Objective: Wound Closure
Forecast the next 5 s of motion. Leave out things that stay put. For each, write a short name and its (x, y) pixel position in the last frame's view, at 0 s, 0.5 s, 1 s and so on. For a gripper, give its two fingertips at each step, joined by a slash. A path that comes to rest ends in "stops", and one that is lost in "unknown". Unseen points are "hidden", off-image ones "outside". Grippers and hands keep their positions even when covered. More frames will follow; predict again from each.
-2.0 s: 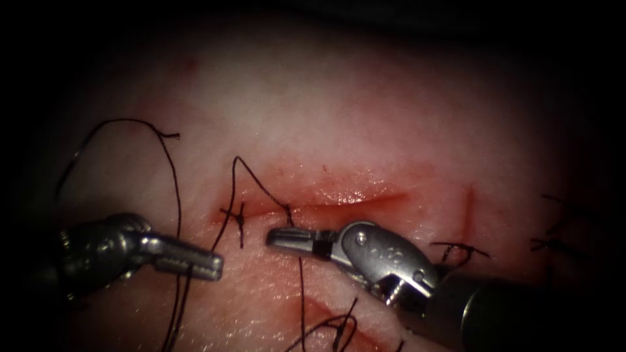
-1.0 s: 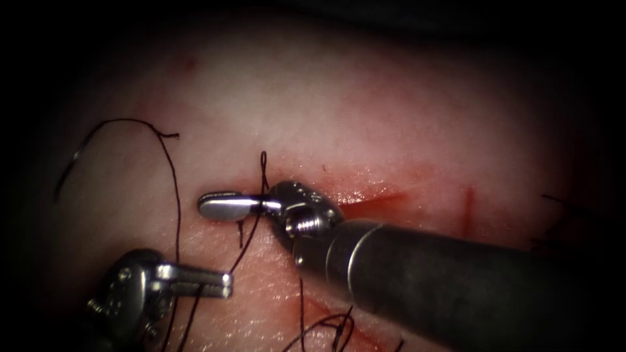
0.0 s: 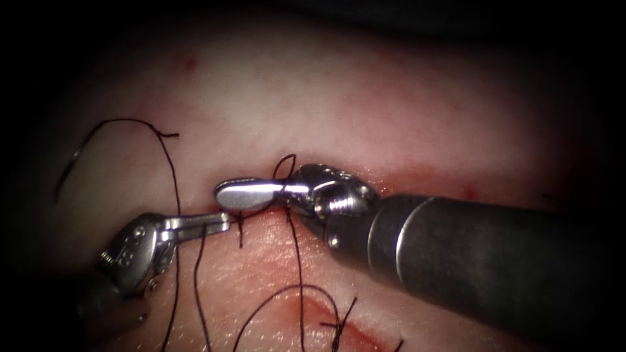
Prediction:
black suture thread: (223, 235) (223, 236) (221, 241) (221, 242) (221, 242) (222, 244) (223, 246) stops
left gripper: (228, 217)/(230, 227) (240, 197)/(240, 208) (245, 202)/(245, 213) (250, 217)/(250, 228) (254, 225)/(254, 236) (255, 231)/(255, 242) (256, 237)/(256, 247) (258, 240)/(258, 251) (257, 246)/(257, 257) (260, 274)/(258, 285) (263, 307)/(261, 319)
right gripper: (216, 188)/(216, 197) (225, 220)/(228, 228) (252, 281)/(259, 289) (280, 277)/(288, 284) (272, 262)/(282, 270) (273, 292)/(291, 304) (274, 322)/(300, 338) (270, 311)/(317, 341) (273, 327)/(307, 349) (284, 314)/(305, 328) (297, 293)/(305, 299)

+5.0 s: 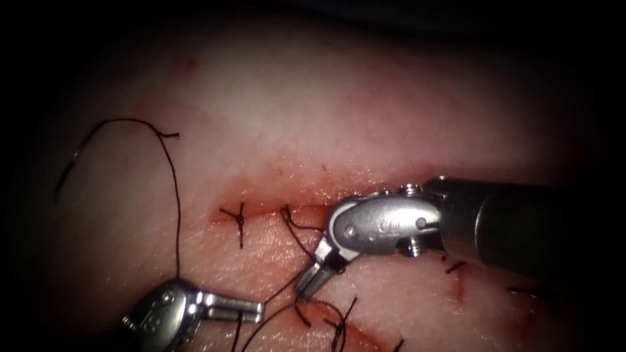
black suture thread: (225, 250) (223, 242) (222, 236) (221, 229) (221, 225) (221, 220) (218, 224) (217, 223) (217, 218) stops
left gripper: (263, 307)/(261, 319) outside outside outside outside outside (237, 262)/(233, 280) (251, 189)/(248, 206) (259, 137)/(255, 152) (242, 107)/(238, 119) (251, 133)/(247, 144)
right gripper: (297, 293)/(305, 299) (289, 245)/(295, 252) (287, 194)/(295, 201) (285, 141)/(291, 149) (268, 121)/(274, 128) (277, 76)/(284, 120) (333, 33)/(338, 82) (306, 107)/(307, 126) (225, 172)/(225, 183) (204, 178)/(206, 189) (218, 151)/(214, 170)

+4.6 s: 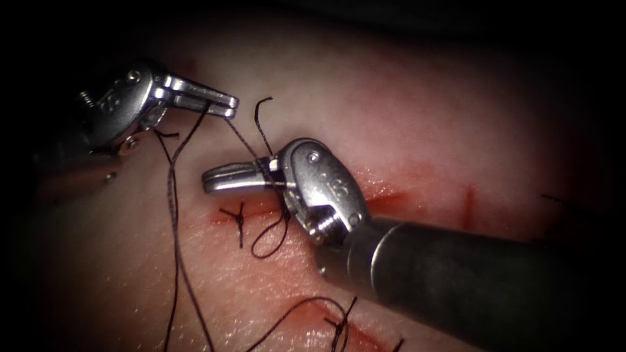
black suture thread: (215, 213) (218, 216) (220, 218) (223, 219) (227, 221) (225, 220) (223, 221) (222, 221) (221, 221) (219, 221) (215, 227)
left gripper: (238, 102)/(234, 113) (254, 141)/(250, 152) (270, 180)/(267, 191) (289, 204)/(286, 215) (299, 214)/(296, 226) (298, 212)/(295, 224) (296, 215)/(293, 226) (293, 223)/(290, 235) (291, 233)/(288, 244) (274, 234)/(270, 245) (246, 142)/(244, 154)
right gripper: (203, 177)/(205, 188) (221, 144)/(216, 165) (239, 112)/(227, 143) (254, 99)/(239, 123) (265, 108)/(262, 113) (253, 103)/(251, 108) (238, 114)/(235, 119) (236, 115)/(222, 125) (238, 113)/(212, 129) (247, 106)/(243, 111) (278, 180)/(273, 188)

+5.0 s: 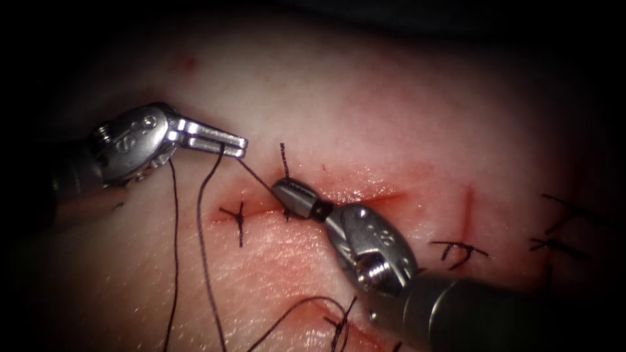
black suture thread: (215, 227) (225, 206) (231, 193) (232, 191) (229, 191) (215, 202) (210, 220) (211, 226) (212, 229) stops
left gripper: (246, 142)/(244, 154) (265, 53)/(263, 61) (277, 0)/(274, 5) outside outside (241, 14)/(239, 20) (224, 47)/(223, 58) (221, 65)/(219, 80) (219, 78)/(218, 95) (222, 86)/(221, 103) (225, 94)/(224, 110)
right gripper: (278, 180)/(273, 188) (290, 216)/(285, 224) (294, 244)/(289, 252) (285, 260)/(279, 268) (282, 273)/(270, 292) (307, 253)/(280, 304) (337, 209)/(315, 261) (354, 190)/(338, 248) (325, 181)/(312, 241) (262, 178)/(250, 231) (238, 172)/(226, 224)

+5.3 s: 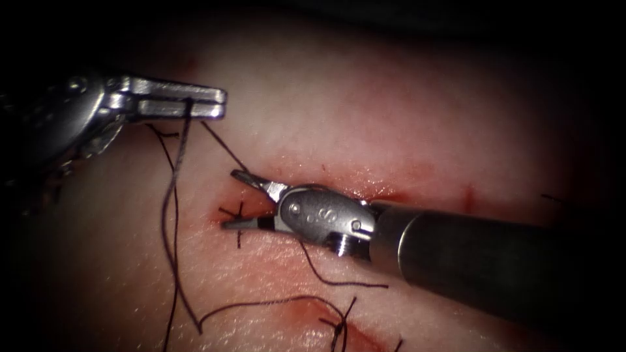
black suture thread: (213, 234) (196, 237) (178, 244) stops
left gripper: (226, 96)/(225, 112) (212, 114)/(210, 131) (60, 239)/(59, 254) outside outside (359, 229)/(385, 339) (372, 234)/(386, 317) (381, 244)/(385, 299) (382, 259)/(384, 293) (371, 271)/(372, 278) (319, 249)/(320, 259)
right gripper: (233, 173)/(221, 226) (240, 181)/(237, 190) (398, 160)/(385, 210) (420, 185)/(414, 203) (416, 196)/(412, 205) (404, 204)/(400, 213) (404, 206)/(400, 215) (405, 207)/(401, 216) (404, 208)/(400, 217) (394, 206)/(389, 224) (347, 201)/(339, 255)

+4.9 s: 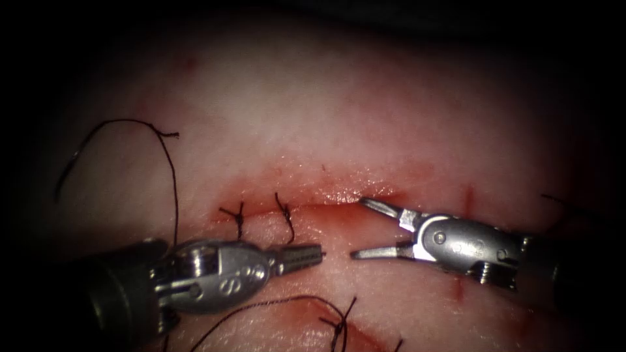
left gripper: (322, 248)/(323, 259) (308, 250)/(309, 260) (305, 257)/(306, 267) (309, 267)/(310, 277) (210, 276)/(212, 286) (55, 273)/(58, 284) (42, 280)/(47, 311) outside (197, 213)/(228, 330) (191, 202)/(216, 296) (119, 165)/(146, 228)
right gripper: (360, 200)/(351, 255) (294, 201)/(289, 252) (253, 199)/(249, 250) (239, 208)/(236, 235) (297, 206)/(291, 243) (378, 202)/(366, 256) (381, 206)/(368, 259) (381, 214)/(368, 266) (390, 213)/(375, 264) (384, 220)/(376, 246) (381, 214)/(366, 256)

